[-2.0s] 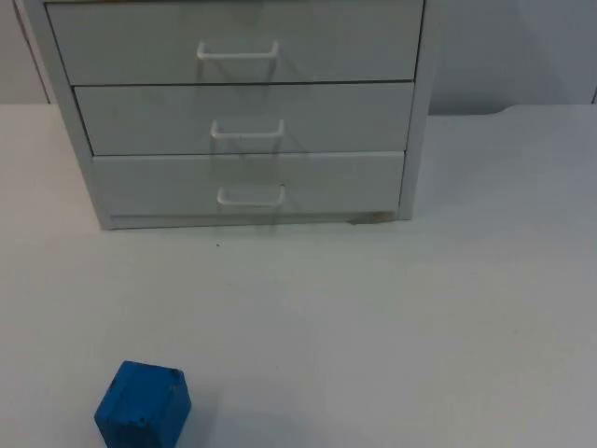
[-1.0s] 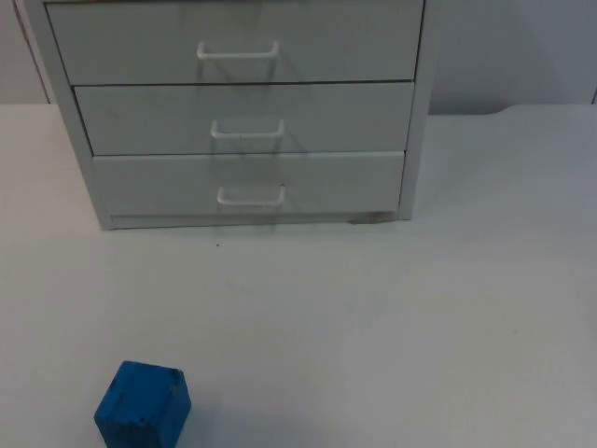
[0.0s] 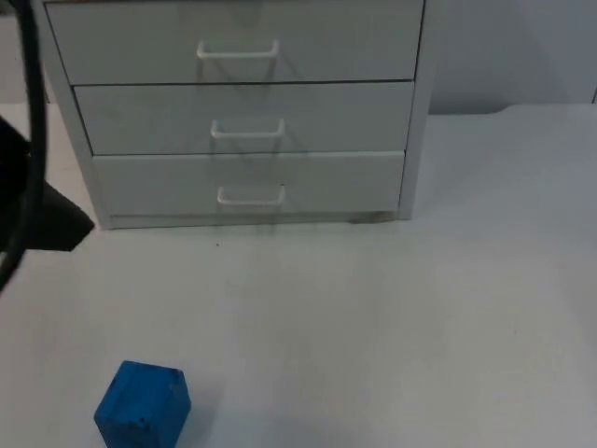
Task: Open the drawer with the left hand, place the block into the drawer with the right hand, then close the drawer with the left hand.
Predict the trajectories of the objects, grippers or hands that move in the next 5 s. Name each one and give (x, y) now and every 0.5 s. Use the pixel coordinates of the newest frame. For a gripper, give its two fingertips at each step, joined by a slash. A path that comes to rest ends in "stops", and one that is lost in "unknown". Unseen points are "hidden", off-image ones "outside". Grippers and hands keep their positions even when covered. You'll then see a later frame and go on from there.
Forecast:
gray drawer with white handle: (250, 184) (250, 184) (250, 184) (250, 184) (250, 184) (250, 185) (248, 214) (246, 237) stops
robot's left gripper: (5, 166)/(55, 222) (178, 172)/(186, 246) (248, 227)/(246, 280) (266, 208)/(261, 254) (255, 195)/(253, 238) (250, 219)/(249, 242) (249, 285)/(249, 289) (246, 338)/(245, 342) (246, 344)/(246, 349) (251, 333)/(245, 380) (273, 236)/(286, 313)

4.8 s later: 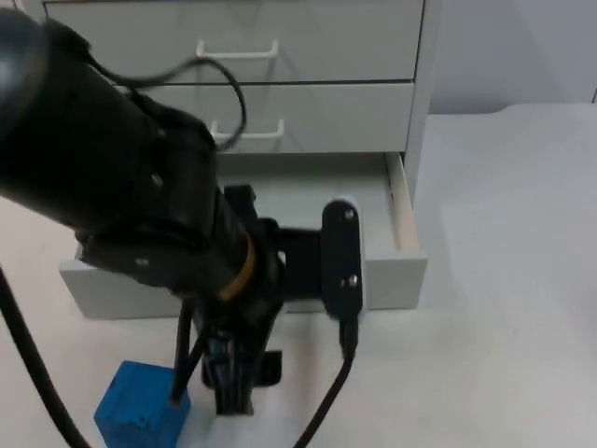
blue block: (143, 408) (143, 408) (143, 408) (143, 408) (143, 408) (143, 408) (143, 408) (143, 408) (142, 402) (155, 352) (220, 179)
robot's left gripper: (266, 293)/(264, 368) (248, 159)/(299, 225) outside/(55, 65) outside outside stops
robot's right gripper: outside outside outside outside outside (455, 240)/(529, 163) (200, 328)/(261, 243) (116, 410)/(173, 320) (122, 443)/(168, 362) (110, 382)/(146, 327) (228, 174)/(278, 144)

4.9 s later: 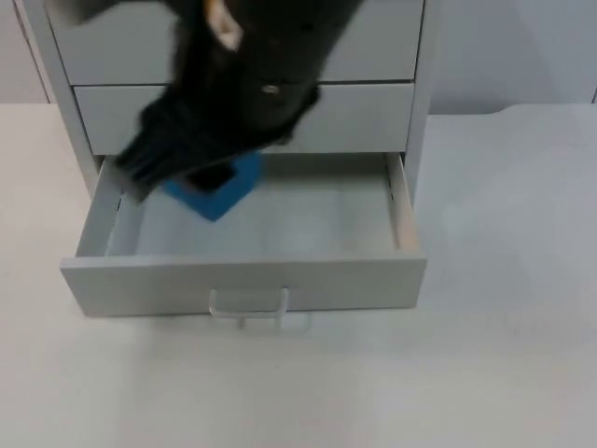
blue block: (213, 174) (251, 201) (290, 229) (294, 235) stops
robot's right gripper: (181, 181)/(230, 143) (254, 184)/(305, 168) (287, 220)/(332, 212) (264, 223)/(343, 207) (250, 163)/(350, 137) (343, 258)/(440, 212) (484, 250)/(574, 228) outside outside outside outside

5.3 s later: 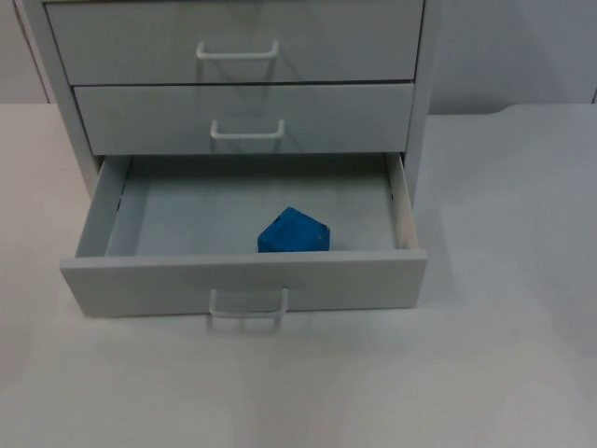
gray drawer with white handle: (246, 237) (246, 237) (246, 237) (246, 237) (247, 235) (248, 217) (250, 189) (250, 184) stops
robot's left gripper: outside (101, 250)/(101, 250) (194, 321)/(194, 321) (238, 320)/(238, 320) (230, 306)/(230, 306) (212, 231)/(212, 231) (184, 190)/(184, 190) (173, 194)/(173, 194) (168, 248)/(168, 248) (136, 204)/(136, 204) outside

